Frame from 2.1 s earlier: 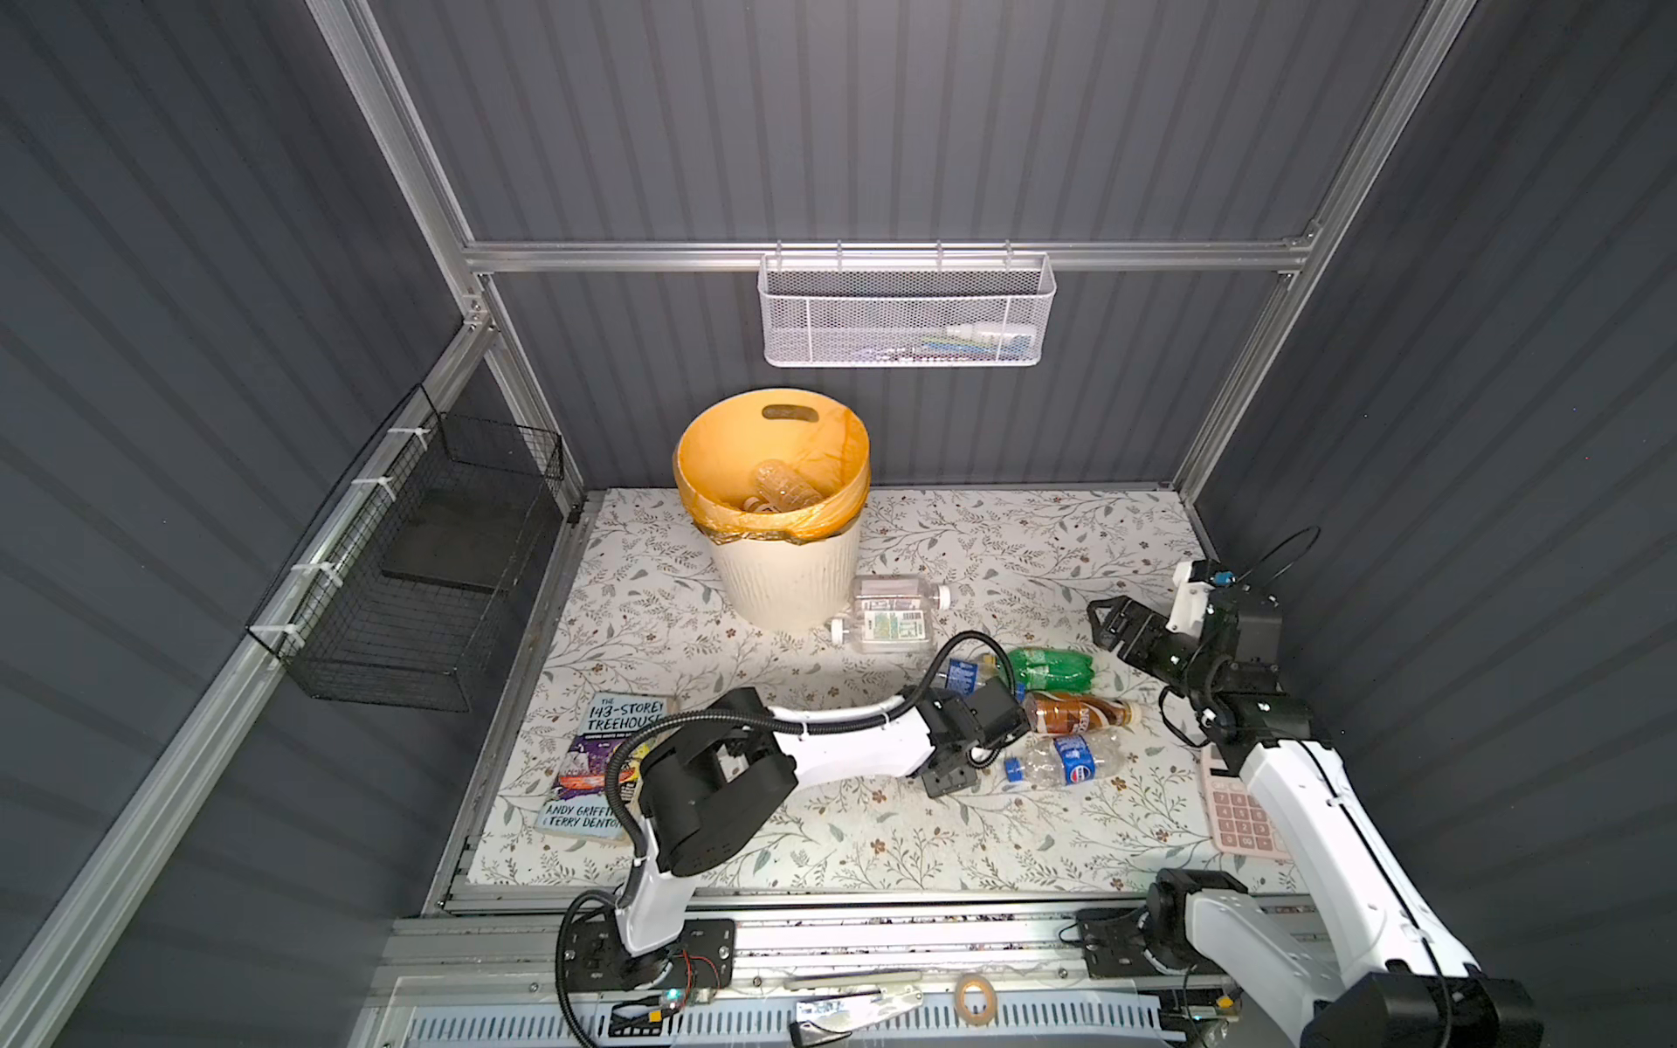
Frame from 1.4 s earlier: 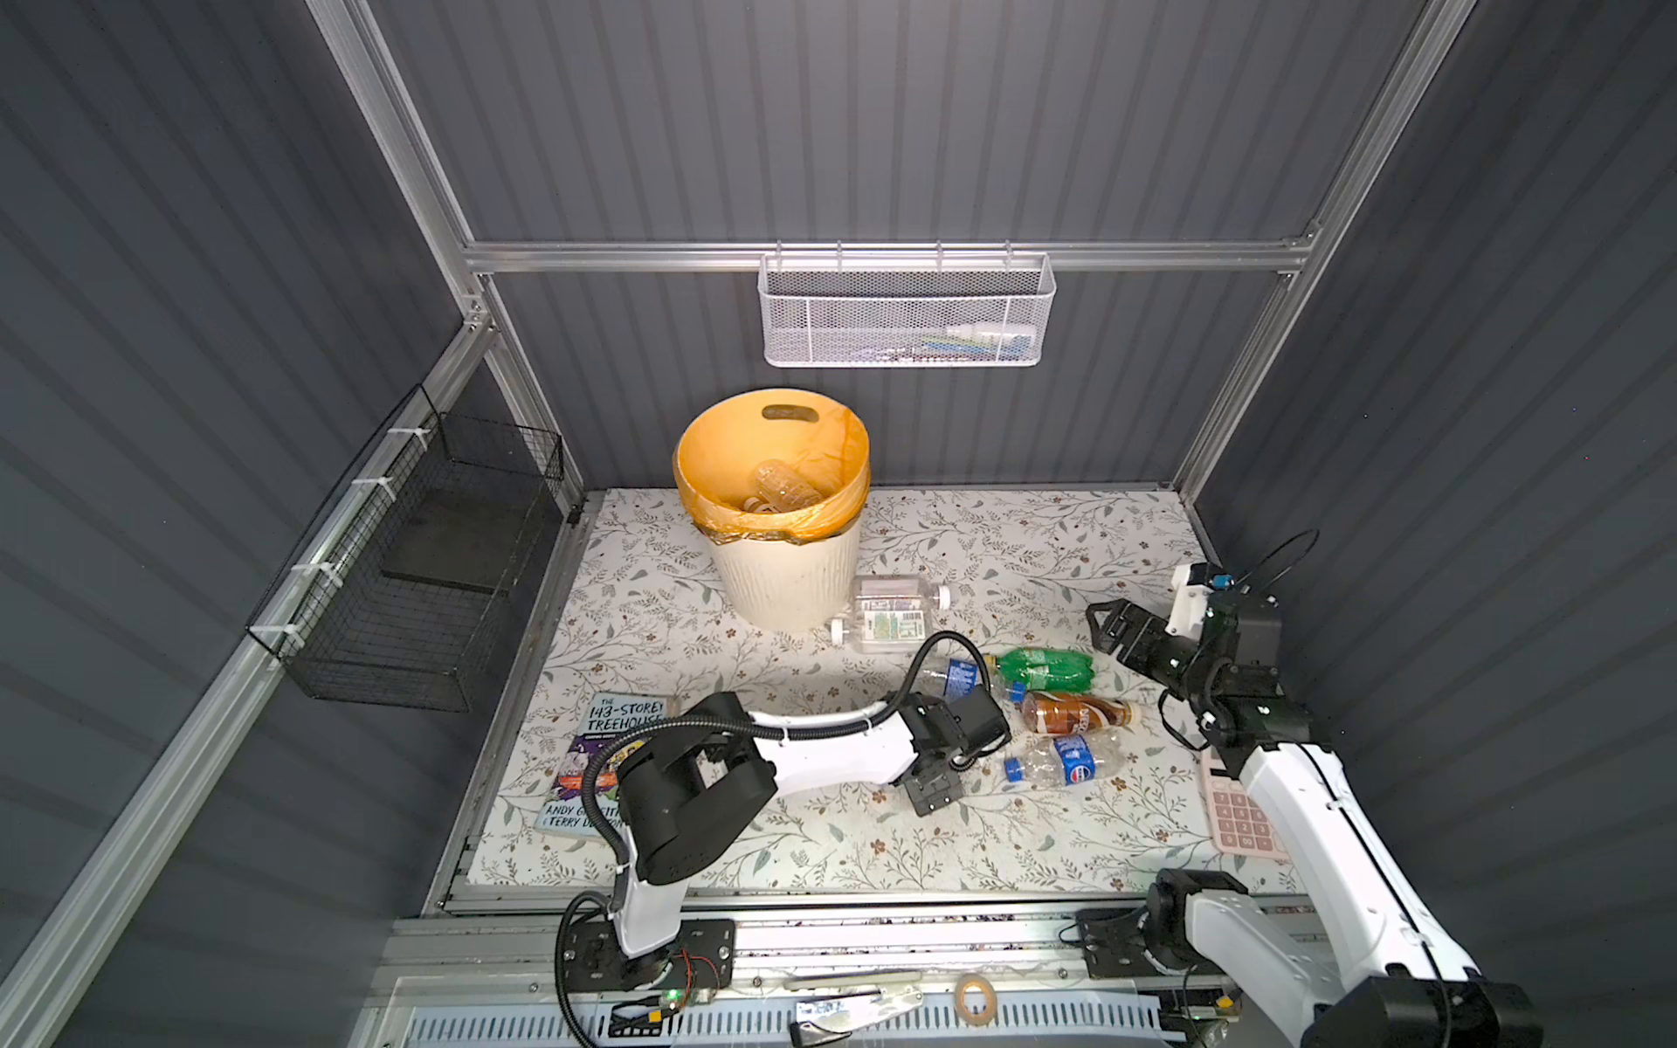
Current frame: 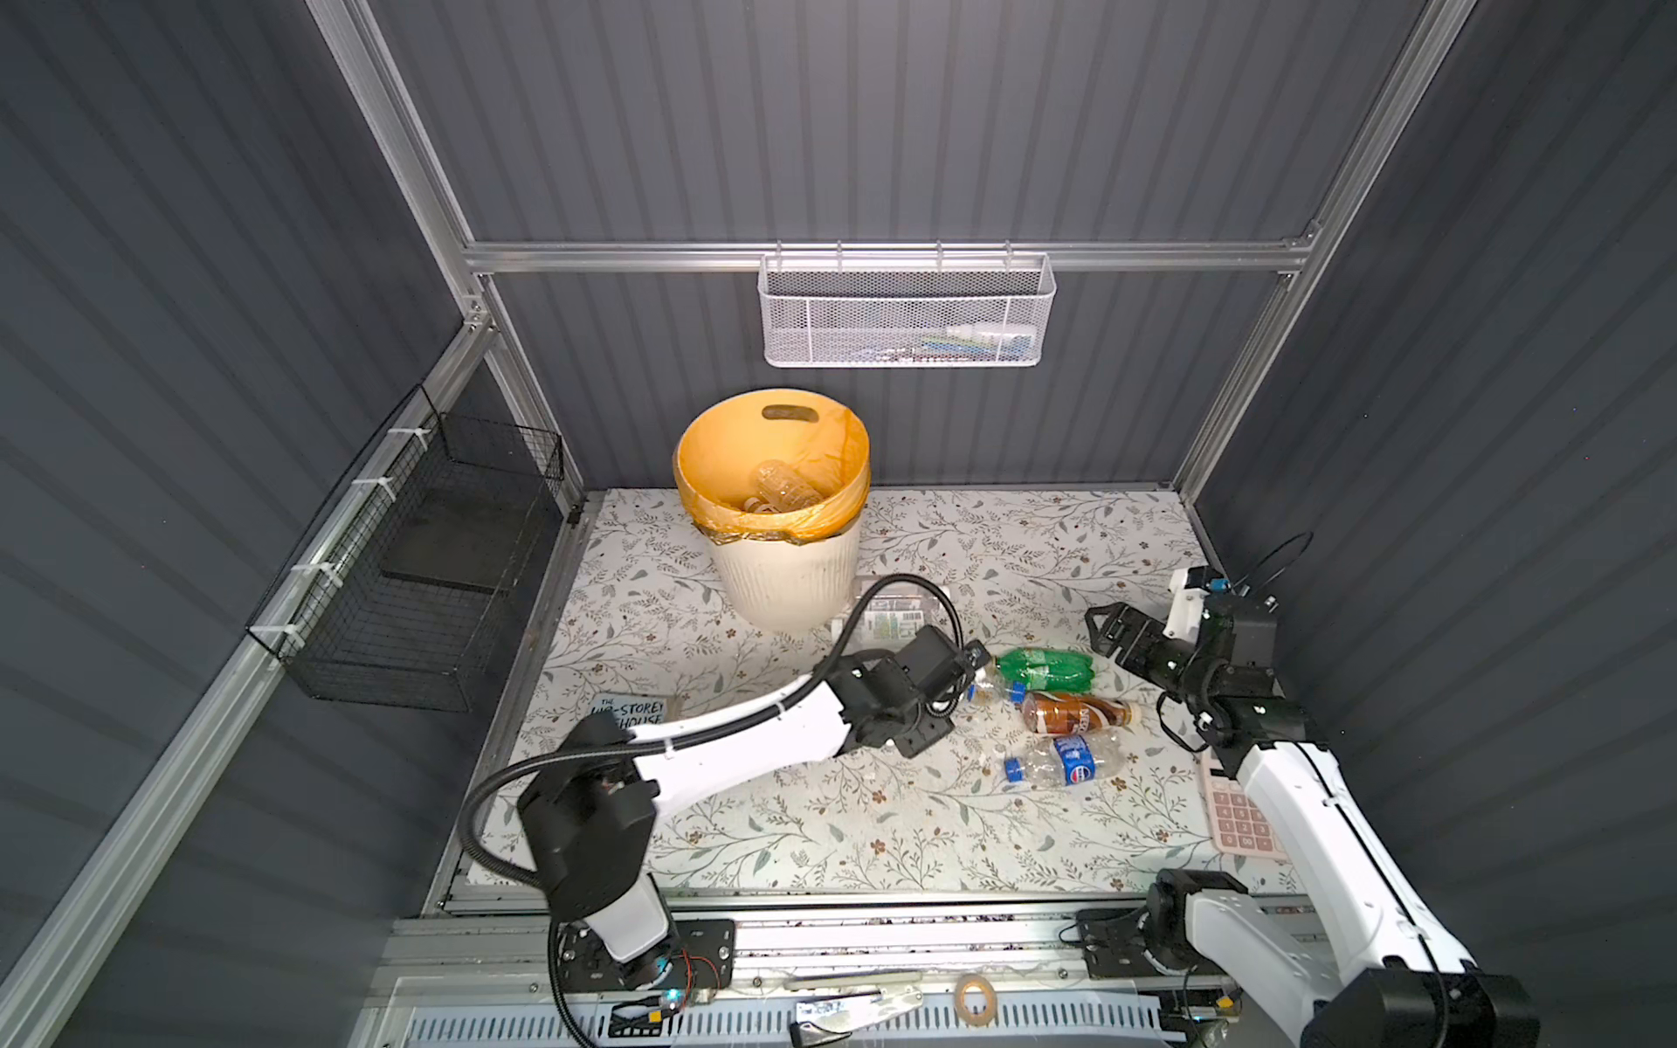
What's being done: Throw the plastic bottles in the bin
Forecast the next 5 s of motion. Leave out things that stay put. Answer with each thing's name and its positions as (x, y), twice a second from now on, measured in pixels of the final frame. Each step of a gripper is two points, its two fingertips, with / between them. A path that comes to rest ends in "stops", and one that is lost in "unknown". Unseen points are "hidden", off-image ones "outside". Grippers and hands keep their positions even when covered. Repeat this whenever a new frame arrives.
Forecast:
clear bottle with white cap: hidden (865, 550) hidden hidden (791, 485) stops
clear cola bottle with blue label: (1061, 762) (1061, 762) (1061, 762) (1061, 762) (1061, 762) hidden hidden hidden (964, 765) (914, 755) (901, 752)
robot's left gripper: (908, 684)/(934, 722) (825, 538)/(876, 568) (754, 423)/(824, 447) (777, 459)/(853, 487) (971, 619)/(1015, 681) (1062, 729)/(1081, 799) (1069, 738)/(1085, 803) (1062, 739)/(1078, 791) (984, 748)/(1001, 784) (881, 720)/(915, 758) (874, 715)/(914, 756)

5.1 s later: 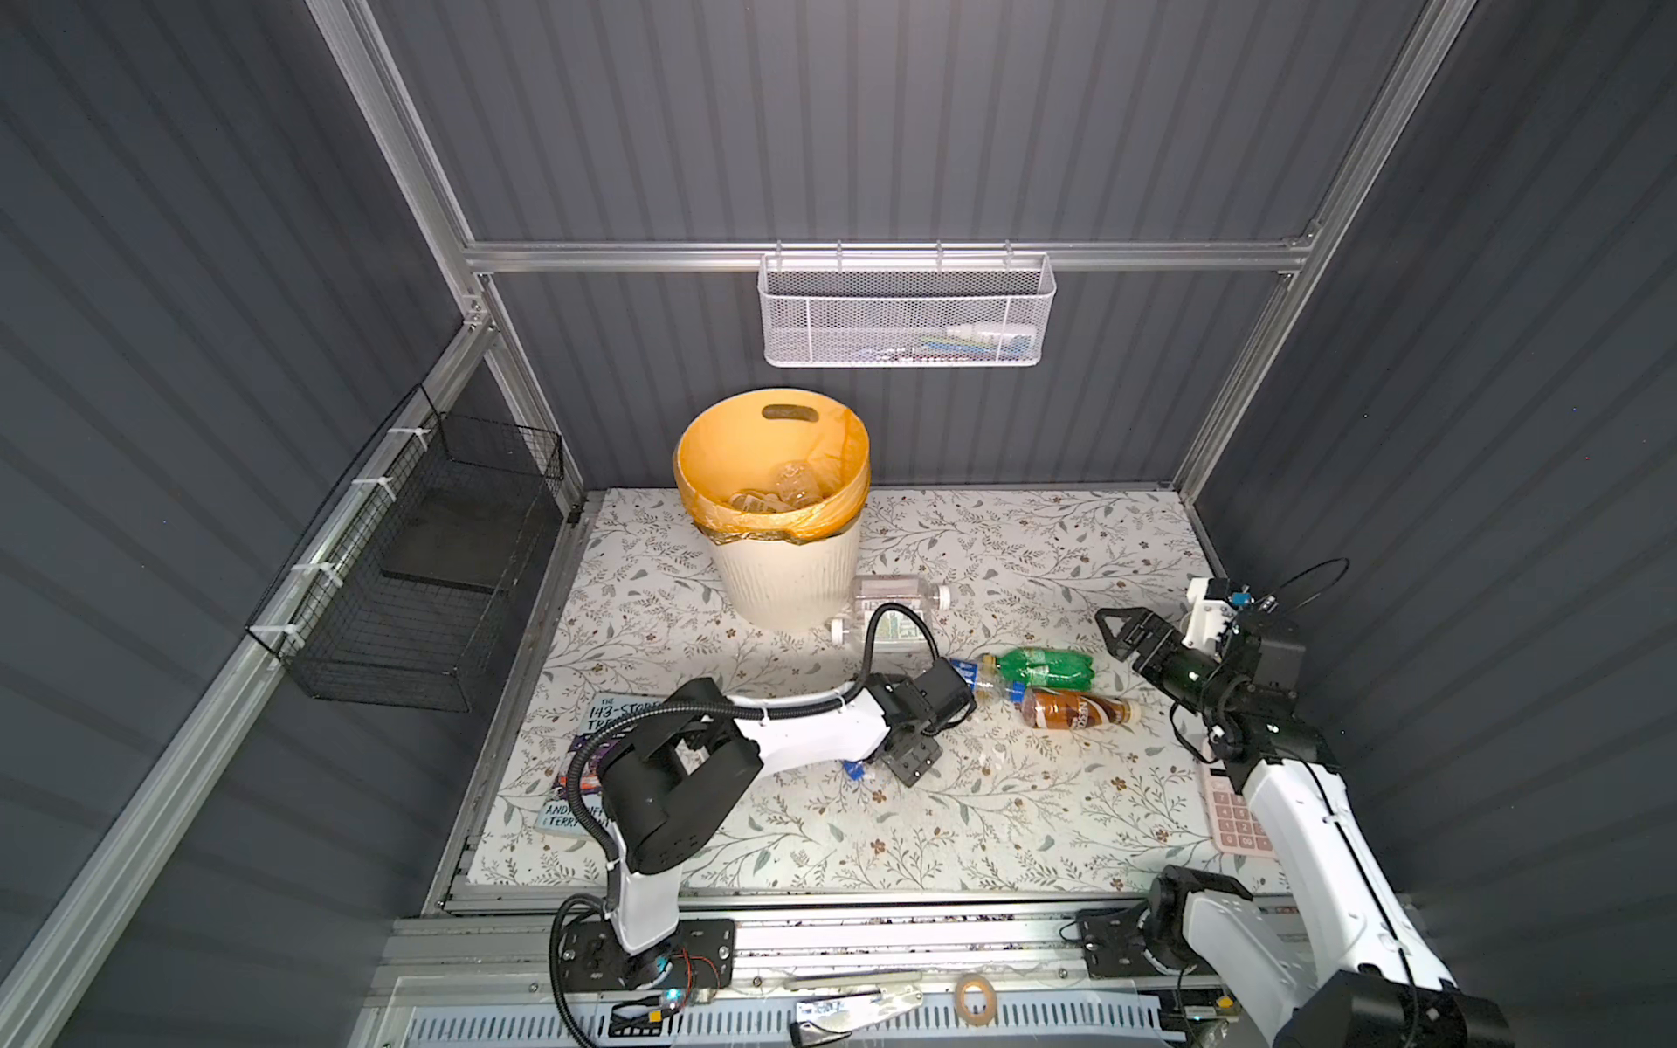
clear cola bottle with blue label: (901, 752) (913, 666) (887, 503) hidden (755, 479) stops
brown bottle: (1077, 710) (1077, 710) (1077, 710) (1077, 710) (1077, 710) (1077, 710) (1077, 710) (1083, 715) (1088, 712) (1099, 656) (1084, 529)
robot's left gripper: (876, 718)/(912, 755) (877, 694)/(904, 719) (856, 514)/(892, 537) (786, 426)/(852, 457) (787, 484)/(859, 516) (775, 533)/(846, 560) (778, 542)/(848, 569) (777, 550)/(846, 578) (770, 552)/(840, 577) (733, 563)/(807, 575) (670, 614)/(743, 605)
robot's right gripper: (1102, 615)/(1142, 641) (1102, 616)/(1142, 641) (1103, 613)/(1142, 638) (1106, 620)/(1149, 644) (1098, 626)/(1139, 658) (1058, 680)/(1099, 722) (1059, 683)/(1100, 730) (1060, 697)/(1097, 731) (1066, 708)/(1094, 729) (1086, 669)/(1112, 688) (1083, 555)/(1110, 567)

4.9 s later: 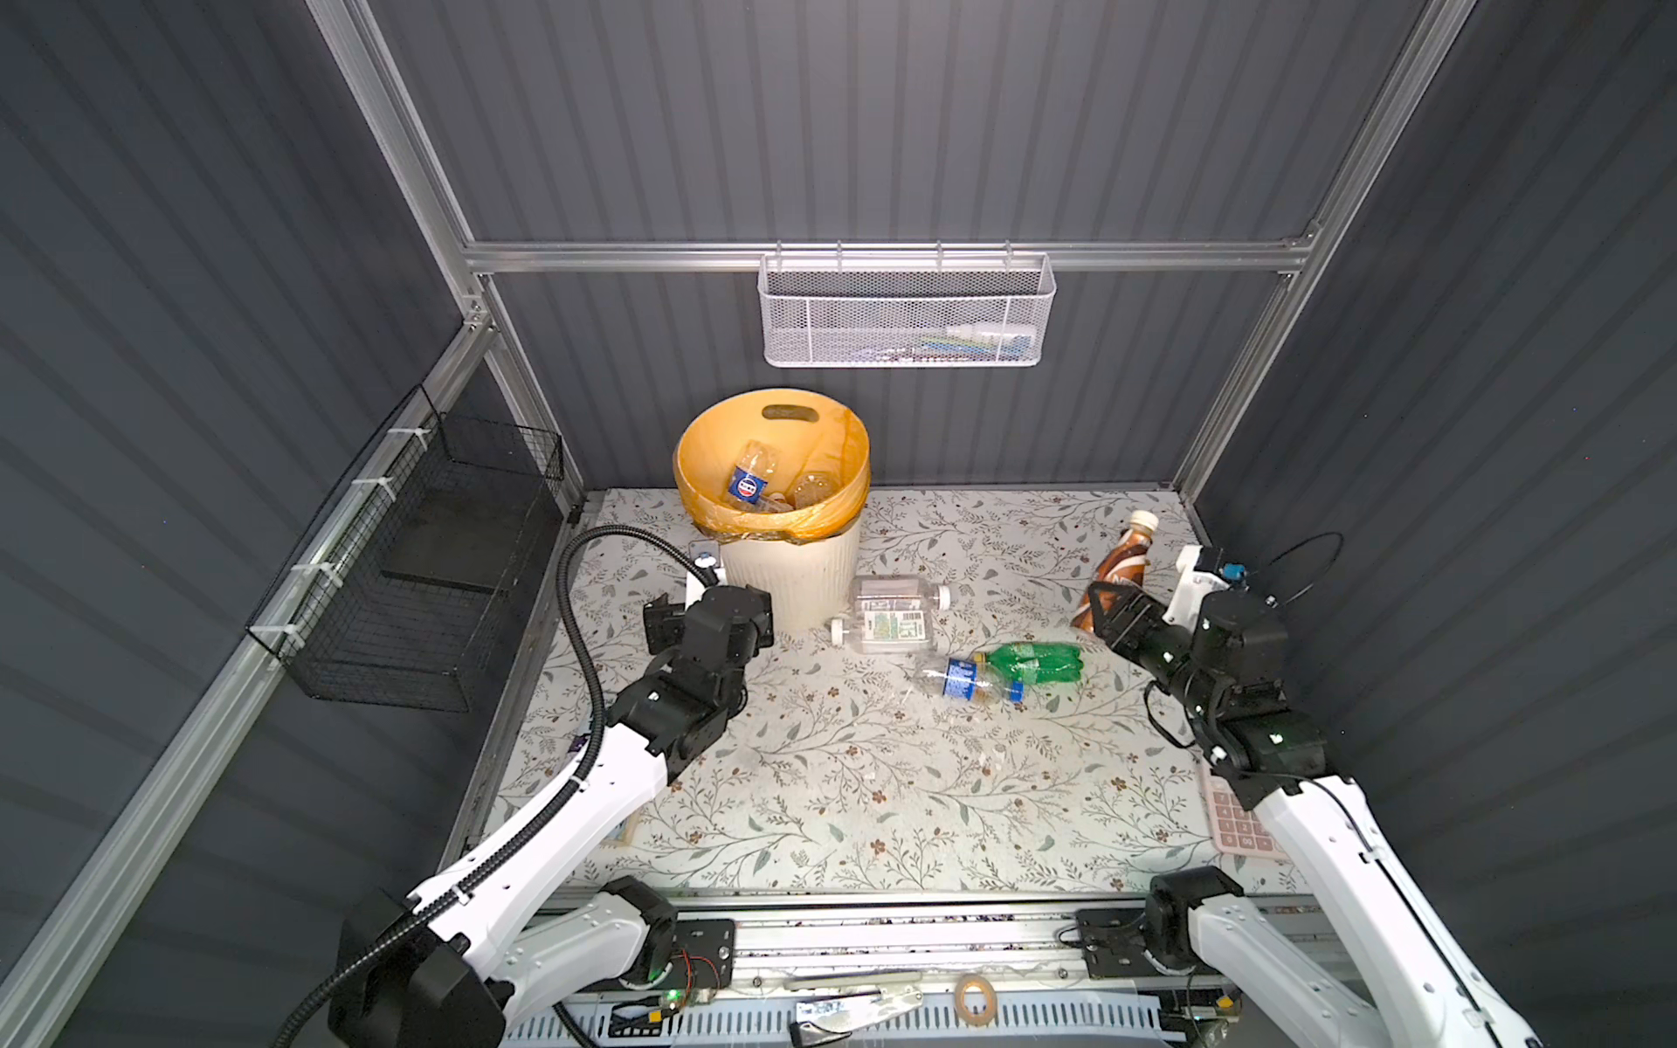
brown bottle: (1116, 571) (996, 411) (718, 461) stops
clear water bottle with blue label: (969, 681) (969, 681) (969, 681) (969, 681) (969, 681) (969, 681) (969, 681) (969, 681) (967, 692) (967, 699) (969, 600)
robot's left gripper: (673, 597)/(747, 590) (674, 643)/(744, 631) (686, 647)/(755, 638) (697, 630)/(767, 627) (746, 625)/(814, 638) (762, 623)/(830, 639) (761, 623)/(828, 638) (739, 625)/(809, 636) (726, 631)/(797, 638) (707, 637)/(778, 639) (695, 645)/(767, 643)
robot's right gripper: (1097, 589)/(1124, 604) (986, 443)/(1011, 445) (837, 448)/(890, 440) (977, 497)/(1034, 499) (1030, 627)/(1084, 649) (1010, 654)/(1057, 683) (951, 657)/(1004, 640) (938, 703)/(975, 662) (935, 712)/(960, 673) (930, 710)/(946, 685) (949, 601)/(980, 580)

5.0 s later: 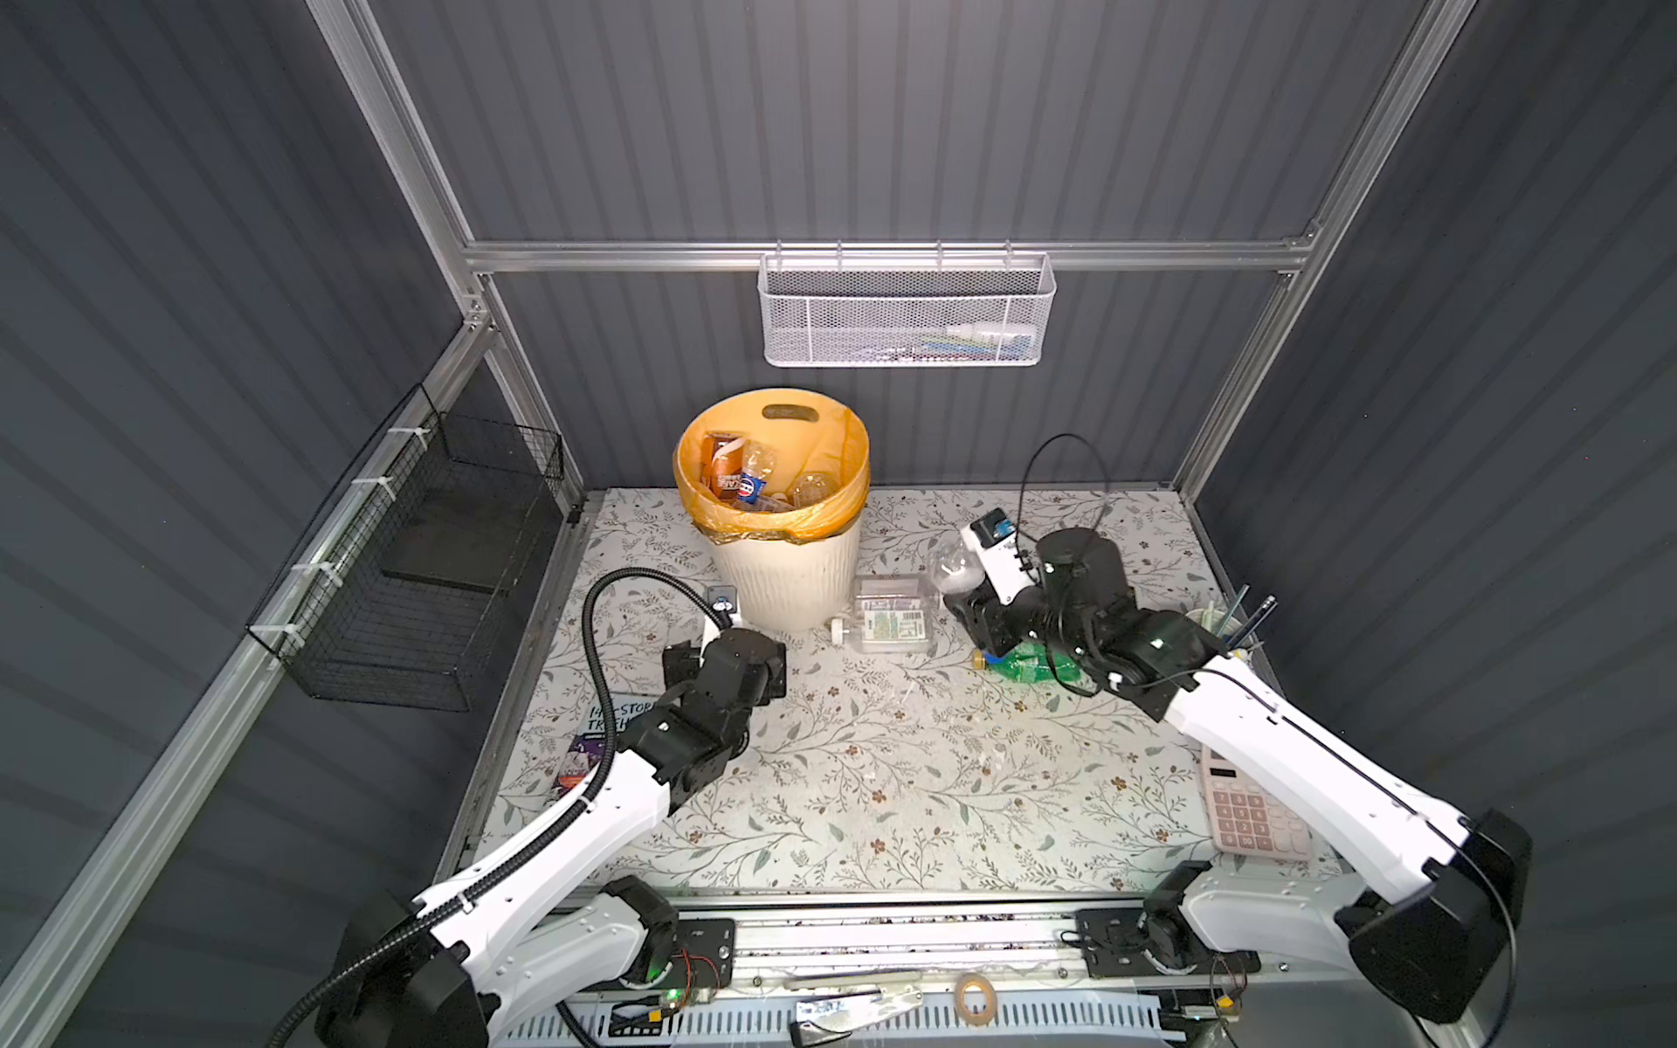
clear water bottle with blue label: (969, 600) (828, 406) (794, 495) (794, 495) (794, 495) (794, 495) (794, 495) (794, 495) (794, 495) (794, 495) hidden
green bottle: (1030, 663) (1030, 663) (1030, 663) (1030, 663) (1030, 663) (1027, 659) (1019, 646) (1032, 656) (1050, 607) (959, 421) (847, 421)
robot's left gripper: (695, 645)/(767, 643) (712, 660)/(780, 664) (721, 652)/(788, 657) (740, 644)/(807, 653) (750, 647)/(816, 660) (750, 647)/(815, 661) (751, 649)/(816, 663) (751, 649)/(816, 664) (741, 658)/(807, 668) (729, 673)/(795, 677) (730, 676)/(795, 682)
robot's right gripper: (949, 601)/(980, 580) (818, 397)/(854, 374) (918, 443)/(974, 431) (1026, 612)/(1077, 640) (1026, 649)/(1072, 688) (1012, 628)/(1058, 663) (999, 622)/(1051, 642) (1010, 642)/(1049, 645) (1027, 616)/(1061, 621) (1004, 413)/(1027, 422) (862, 421)/(909, 432)

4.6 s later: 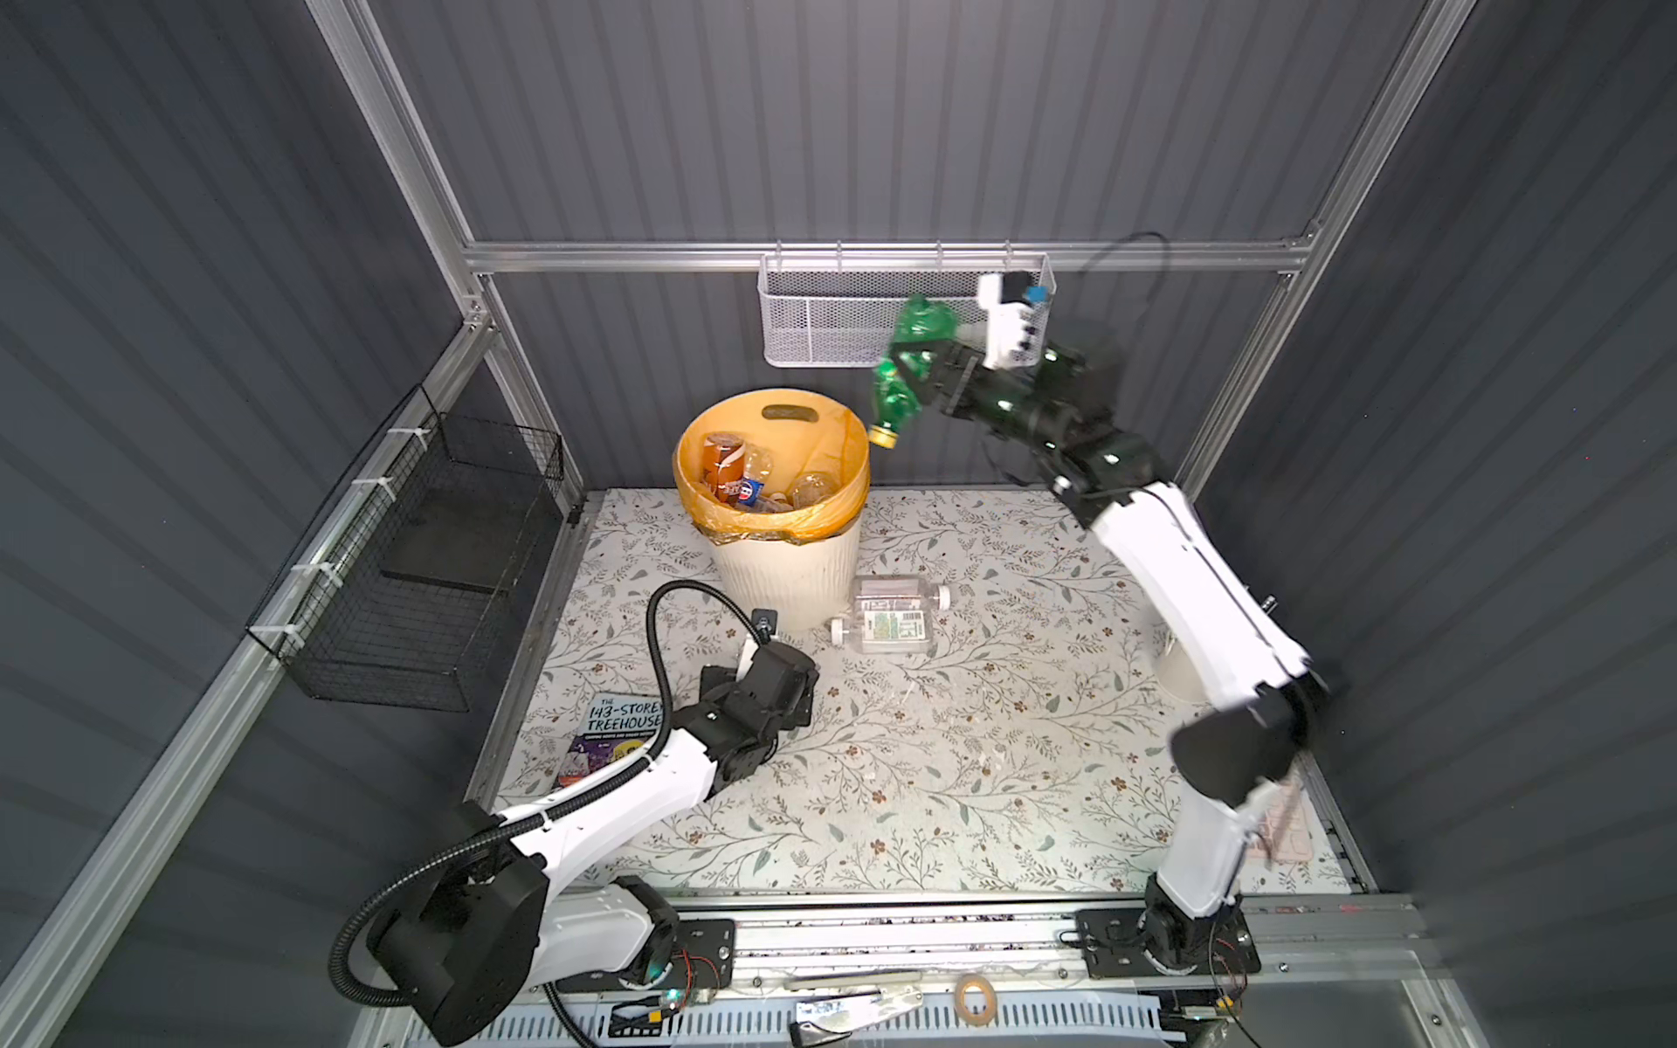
green bottle: (907, 369) (825, 441) (765, 493) stops
robot's right gripper: (897, 359)/(926, 365) (910, 414)/(960, 425) (948, 558)/(998, 561) (915, 598)/(964, 584) (904, 603)/(940, 569) (892, 599)/(915, 573) (897, 609)/(921, 581) (931, 611)/(950, 592) (962, 629)/(989, 610) (924, 594)/(963, 567) (917, 604)/(940, 586)

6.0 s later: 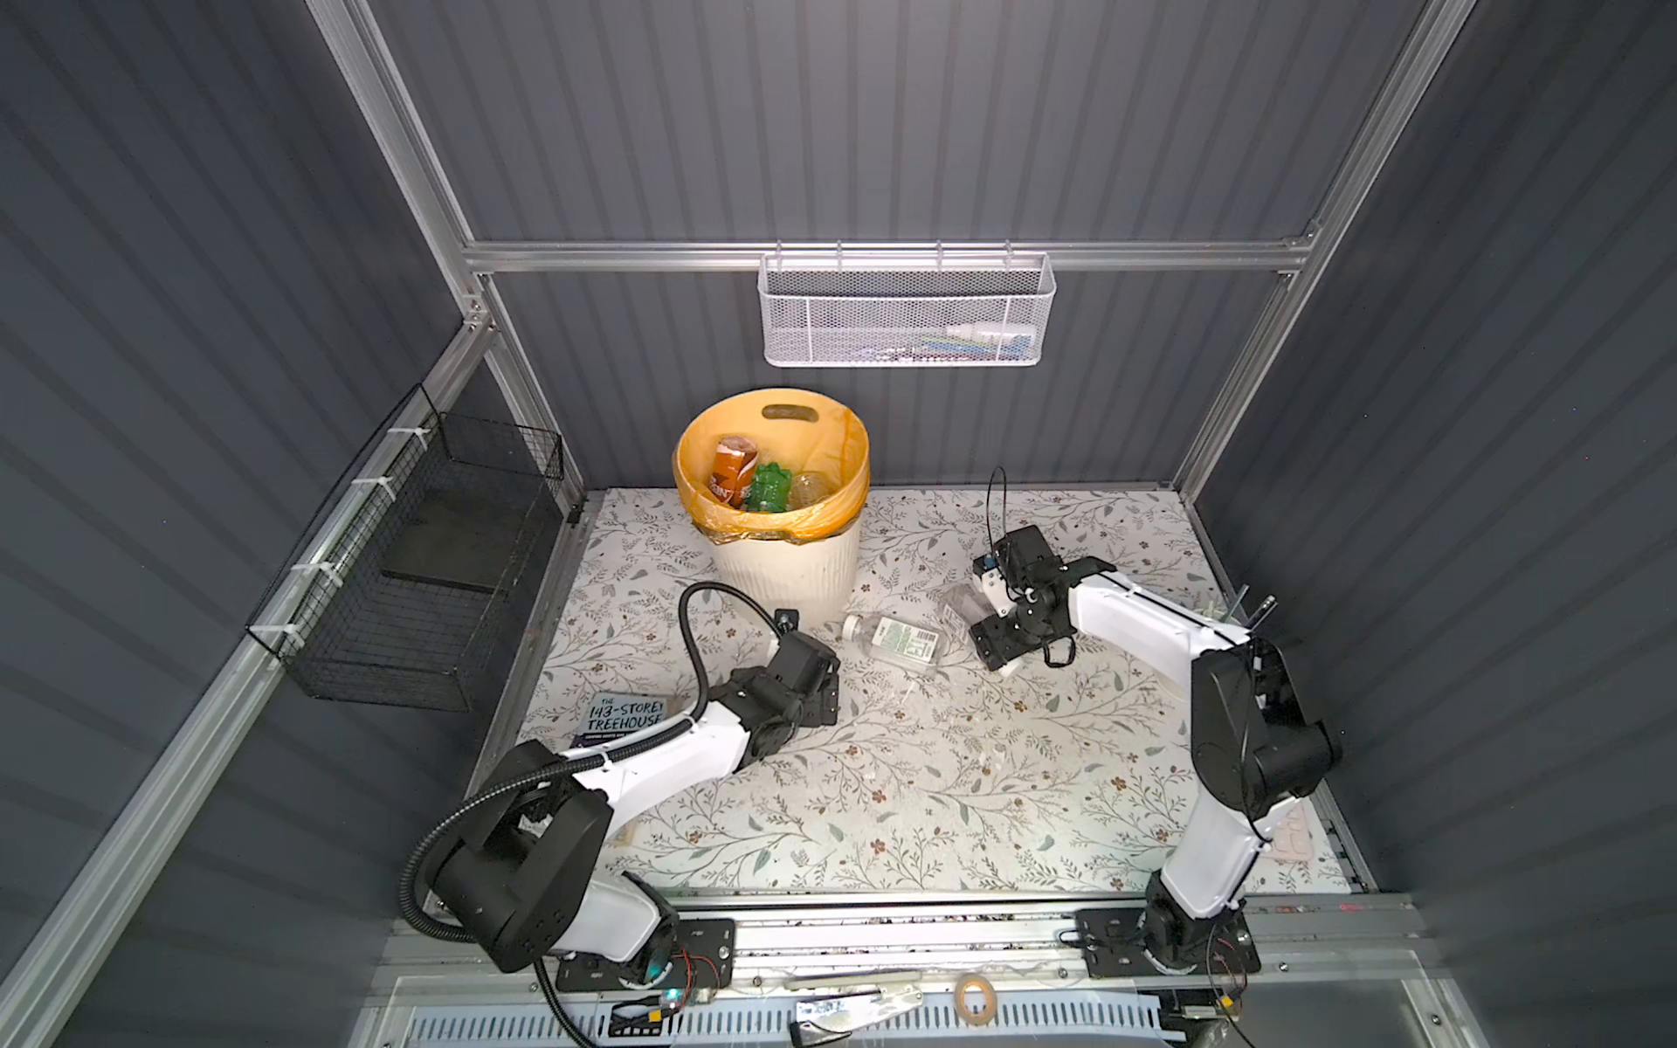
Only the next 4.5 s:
clear bottle with pink label: (980, 626) (978, 626) (990, 559) (885, 481) (745, 473) (736, 493) stops
robot's right gripper: (980, 649)/(1025, 627) (968, 638)/(998, 622) (991, 594)/(1013, 586) (909, 414)/(931, 407) (883, 443)/(930, 439) (920, 544)/(971, 525) (901, 648)/(942, 616) (891, 659)/(928, 621) stops

